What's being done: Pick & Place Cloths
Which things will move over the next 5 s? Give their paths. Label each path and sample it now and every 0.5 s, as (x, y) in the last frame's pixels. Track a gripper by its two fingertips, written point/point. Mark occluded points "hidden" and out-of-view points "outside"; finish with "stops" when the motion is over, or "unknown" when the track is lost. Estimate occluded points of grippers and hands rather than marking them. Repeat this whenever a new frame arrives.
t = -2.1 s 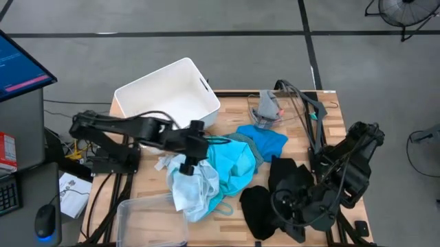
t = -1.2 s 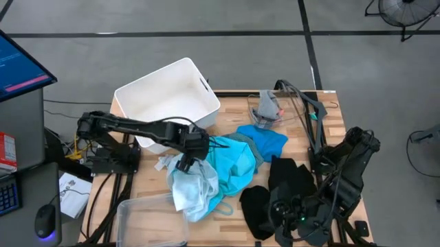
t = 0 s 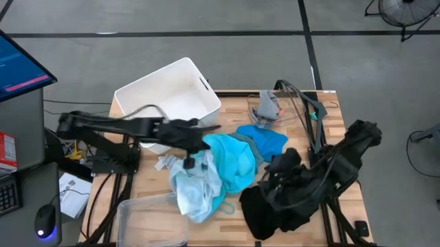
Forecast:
turquoise shorts with white lining: (211, 175) (210, 175) (210, 176) (211, 176) (220, 168) (234, 147) (227, 159) (216, 179) (205, 199) (190, 181) (157, 195)
robot's left gripper: (210, 147)/(210, 147) (169, 140)/(169, 141) (150, 173)/(143, 181) (148, 156)/(141, 167) (170, 132)/(170, 150) (215, 131)/(219, 153) (197, 134)/(200, 158) (196, 138)/(195, 163) (206, 179)/(194, 198) (184, 182)/(184, 182) (134, 199)/(134, 199)
robot's right gripper: (257, 182)/(263, 169) (225, 178)/(233, 165) (201, 160)/(213, 147) (212, 151)/(214, 148) (223, 143)/(223, 143) (234, 124)/(234, 123) (232, 141)/(232, 141) (201, 158)/(201, 158) (180, 169)/(180, 169) (200, 143)/(200, 142) (188, 172)/(188, 171)

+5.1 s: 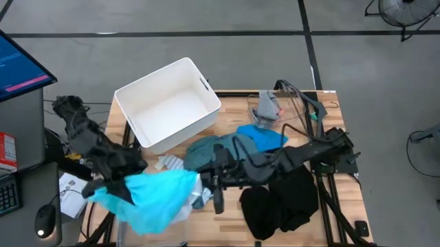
turquoise shorts with white lining: (150, 199) (156, 208) (162, 218) (154, 218) (159, 215) (165, 211) (163, 212) (162, 215) (156, 212) (153, 209) (153, 209)
clear plastic bin: (152, 222) (152, 222) (152, 222) (152, 220) (157, 215) (162, 211) (161, 212) (161, 213) (157, 211) stops
robot's left gripper: (133, 206)/(133, 206) (145, 221)/(145, 221) (151, 229)/(151, 229) (148, 220)/(148, 220) (159, 213)/(159, 213) (158, 220)/(159, 221) (163, 214)/(157, 226) (170, 216)/(170, 217) (161, 215)/(160, 215) (156, 210)/(147, 220) (151, 196)/(143, 206)
robot's right gripper: (185, 178)/(186, 177) (188, 195)/(189, 194) (200, 203)/(200, 197) (211, 194)/(211, 181) (215, 181)/(217, 173) (215, 183)/(216, 173) (216, 188)/(217, 171) (219, 192)/(220, 178) (218, 189)/(220, 177) (217, 188)/(219, 172) (212, 190)/(214, 173)

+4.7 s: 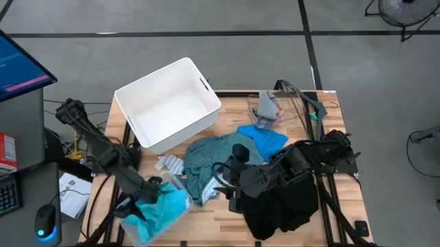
turquoise shorts with white lining: (153, 209) (153, 209) (153, 209) (153, 209) (153, 209) (155, 213) (155, 214) (158, 221) (160, 226) stops
clear plastic bin: (154, 209) (154, 209) (154, 209) (154, 209) (154, 209) (157, 213) (157, 214) (157, 219) (160, 224) stops
robot's left gripper: (155, 210)/(145, 221) (141, 191)/(134, 200) (141, 179)/(133, 188) (143, 182)/(136, 190) (141, 189)/(140, 190) (145, 191)/(145, 191) (166, 205)/(166, 205) (170, 208)/(169, 214) (158, 212)/(156, 217) (156, 191)/(151, 197) (157, 188)/(148, 195)
robot's right gripper: (215, 189)/(217, 172) (211, 191)/(213, 175) (208, 195)/(210, 179) (203, 186)/(206, 171) (201, 177)/(204, 163) (203, 185)/(206, 170) (210, 201)/(211, 185) (213, 208)/(213, 191) (212, 217)/(211, 200) (210, 221)/(209, 205) (209, 221)/(208, 205)

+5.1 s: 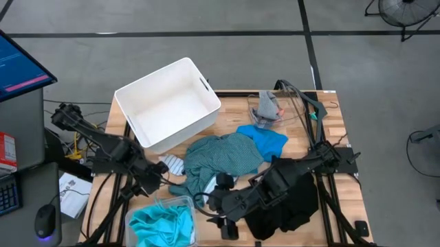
turquoise shorts with white lining: (161, 226) (161, 226) (161, 226) (161, 225) (161, 224) (163, 228) (167, 235) (169, 235) (170, 235) (170, 223) (171, 211)
clear plastic bin: (161, 224) (161, 224) (161, 224) (161, 224) (161, 223) (162, 227) (164, 238) (166, 239) (167, 237) (169, 224) (169, 210)
robot's left gripper: (157, 190)/(148, 197) (161, 196)/(151, 202) (160, 201)/(160, 202) (163, 196)/(163, 196) (163, 215)/(163, 215) (166, 220)/(166, 220) (163, 220)/(163, 220) (158, 223)/(158, 223) (166, 229)/(166, 229) (168, 223)/(168, 223) (168, 198)/(168, 198)
robot's right gripper: (208, 221)/(208, 204) (206, 216)/(206, 200) (206, 217)/(206, 200) (207, 217)/(207, 201) (208, 218)/(208, 202) (212, 219)/(211, 202) (213, 219)/(212, 203) (212, 217)/(211, 200) (212, 209)/(212, 193) stops

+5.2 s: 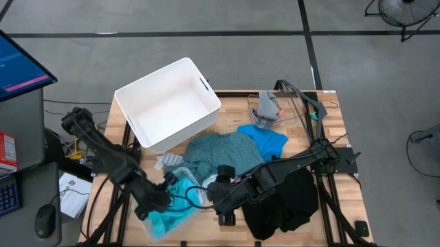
turquoise shorts with white lining: (172, 205) (169, 206) (160, 211) (148, 217) stops
clear plastic bin: (168, 204) (168, 205) (160, 209) (150, 214) stops
robot's left gripper: (171, 202)/(171, 202) (173, 204)/(173, 204) (156, 217)/(156, 217) (145, 222)/(145, 222) (145, 224)/(135, 231) (160, 215)/(149, 227) (164, 192)/(153, 207) (196, 163)/(194, 178) (215, 155)/(214, 167) (213, 147)/(213, 159) (202, 151)/(202, 161)
robot's right gripper: (212, 206)/(212, 191) (210, 208)/(211, 193) (210, 212)/(211, 197) (209, 212)/(209, 197) (211, 214)/(210, 199) (215, 203)/(216, 189) (212, 178)/(217, 165) (237, 189)/(241, 176) (253, 192)/(257, 178) (259, 203)/(260, 187) (269, 216)/(268, 198)

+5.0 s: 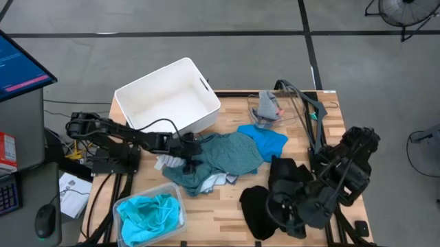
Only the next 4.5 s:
dark green checked garment: (216, 159) (216, 163) (218, 168) (210, 167) (198, 115) (192, 87) (189, 97) (187, 106) (186, 110) (186, 111)
robot's left gripper: (202, 151)/(202, 161) (200, 166)/(200, 169) (213, 169)/(213, 169) (203, 141)/(203, 141) (186, 73)/(186, 73) (163, 32)/(163, 32) (187, 85)/(187, 85) (187, 97)/(187, 97) (179, 98)/(182, 102) (183, 104)/(189, 111)
robot's right gripper: (269, 216)/(268, 198) (277, 215)/(276, 198) (276, 214)/(276, 197) (282, 220)/(280, 202) (276, 213)/(275, 195) (267, 200)/(269, 183) (268, 196)/(268, 179) (263, 188)/(263, 172) (258, 180)/(259, 164) (262, 185)/(260, 170)

